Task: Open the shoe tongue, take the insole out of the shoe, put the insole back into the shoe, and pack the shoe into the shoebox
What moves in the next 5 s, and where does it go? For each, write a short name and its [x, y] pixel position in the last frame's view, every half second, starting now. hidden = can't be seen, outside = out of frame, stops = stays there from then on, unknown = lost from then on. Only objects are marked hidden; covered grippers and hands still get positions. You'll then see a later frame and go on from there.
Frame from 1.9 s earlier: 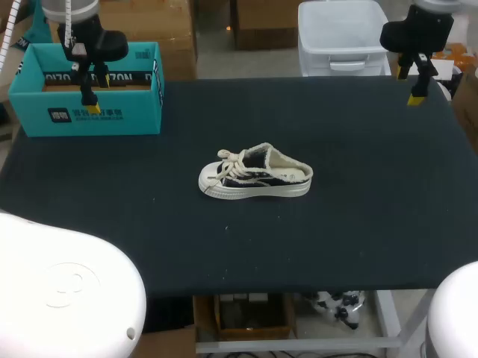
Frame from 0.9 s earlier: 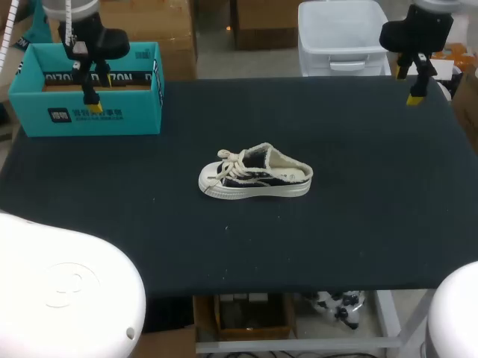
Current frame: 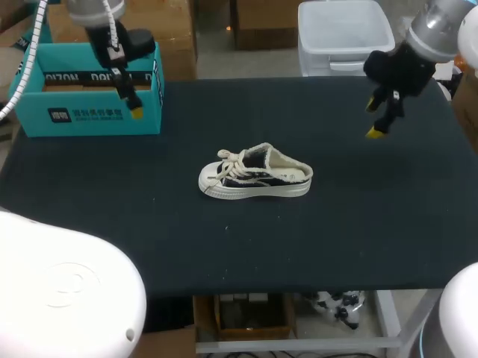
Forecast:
robot's left gripper: [131, 101] [133, 114] [140, 116] [167, 127] [182, 139] [186, 143] [187, 146] [189, 147] [189, 147] [204, 146] [233, 144]
robot's right gripper: [373, 119] [359, 131] [357, 131] [334, 151] [319, 164] [311, 170] [304, 173] [300, 177] stops

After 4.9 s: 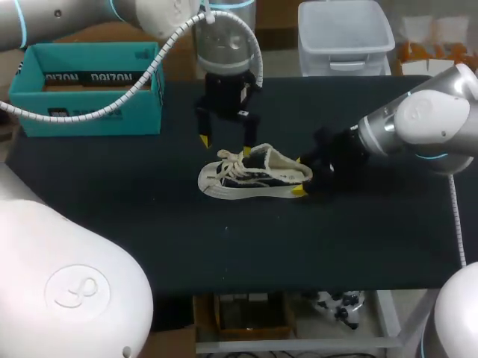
robot's left gripper: [227, 144] [251, 147] [259, 155] [263, 157] [256, 154] [229, 148] [217, 150] [221, 147] [237, 134] [249, 128] [251, 130]

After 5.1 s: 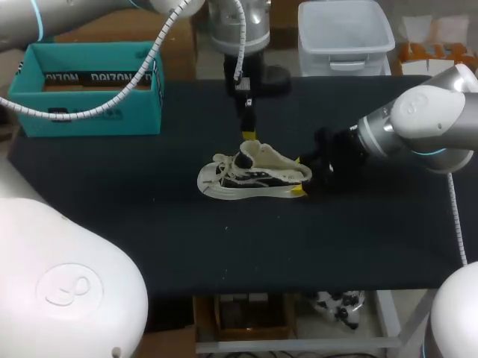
robot's left gripper: [251, 132] [255, 140] [261, 152] [260, 165] [257, 177] [257, 182] [258, 185] [258, 185] [258, 184] [258, 178] [261, 175]

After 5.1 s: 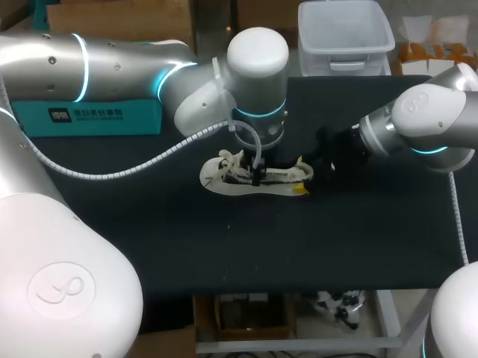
blue and white insole: [258, 176] [260, 174] [260, 168] [264, 163] [269, 158] [279, 152] [289, 146] [282, 139] [252, 137] [218, 138] [193, 140]
robot's left gripper: [262, 175] [266, 171] [268, 153] [269, 152] [272, 146] [280, 141] [285, 137] [276, 129] [246, 126] [207, 130] [185, 131]
robot's right gripper: [298, 176] [300, 175] [298, 177] [297, 177] [297, 177] [298, 177] [313, 176] [326, 161] [312, 148] [292, 143] [275, 144]

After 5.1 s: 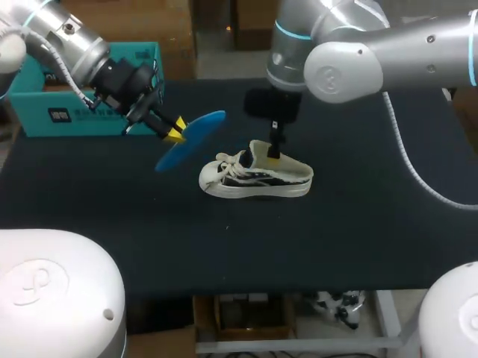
black and white canvas shoe: [255, 173] [255, 172] [255, 171] [255, 165] [255, 169] [258, 174] [265, 176] [268, 177] stops
blue and white insole: [190, 141] [185, 142] [187, 139] [200, 125] [210, 119] [214, 116] [215, 115] [217, 121] [220, 129] [224, 140] [231, 162]
robot's left gripper: [182, 132] [177, 134] [179, 131] [192, 115] [202, 108] [207, 105] [208, 105] [209, 108] [208, 117] [214, 129] [223, 150]
robot's right gripper: [274, 146] [272, 149] [269, 147] [273, 147] [271, 156] [274, 164] [280, 166] [286, 168] [296, 169] [315, 164] [317, 168]

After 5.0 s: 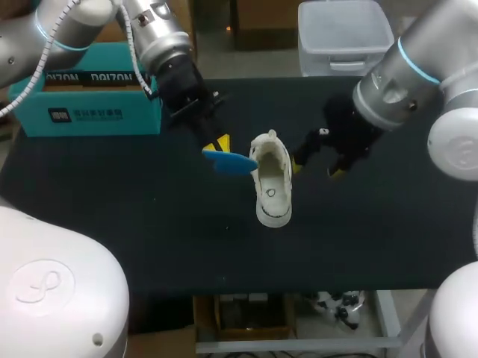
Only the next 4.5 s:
blue and white insole: [231, 162] [232, 171] [240, 158] [237, 145] [241, 143] [245, 146] [249, 159] [255, 179] [262, 198] [269, 203]
robot's left gripper: [223, 150] [225, 159] [230, 149] [225, 136] [229, 133] [232, 137] [238, 148] [244, 162] [253, 185] [260, 192]
robot's right gripper: [317, 168] [316, 171] [317, 174] [322, 181] [319, 182] [318, 188] [313, 190] [303, 186] [296, 193] [293, 189]

